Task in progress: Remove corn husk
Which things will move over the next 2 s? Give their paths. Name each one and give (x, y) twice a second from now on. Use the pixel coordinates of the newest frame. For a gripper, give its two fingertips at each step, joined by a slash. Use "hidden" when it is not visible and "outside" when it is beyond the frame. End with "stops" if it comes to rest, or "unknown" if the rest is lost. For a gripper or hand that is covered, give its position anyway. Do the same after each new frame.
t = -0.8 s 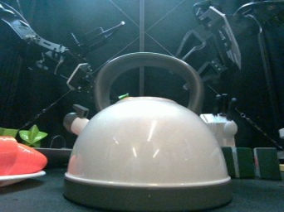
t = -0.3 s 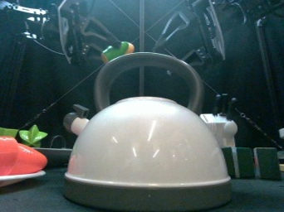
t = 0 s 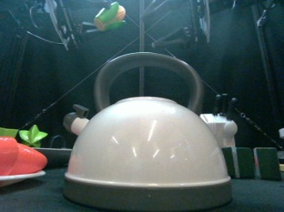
toy corn with green husk: (110, 17) (117, 16) (118, 17) (118, 25) (119, 28)
left gripper: (109, 6)/(106, 29) (115, 4)/(113, 28) (116, 5)/(114, 29) (118, 13)/(114, 37) (119, 17)/(114, 40)
right gripper: (142, 17)/(153, 45) (140, 3)/(143, 26) (135, 12)/(140, 29) (133, 22)/(137, 36) (134, 27)/(134, 36)

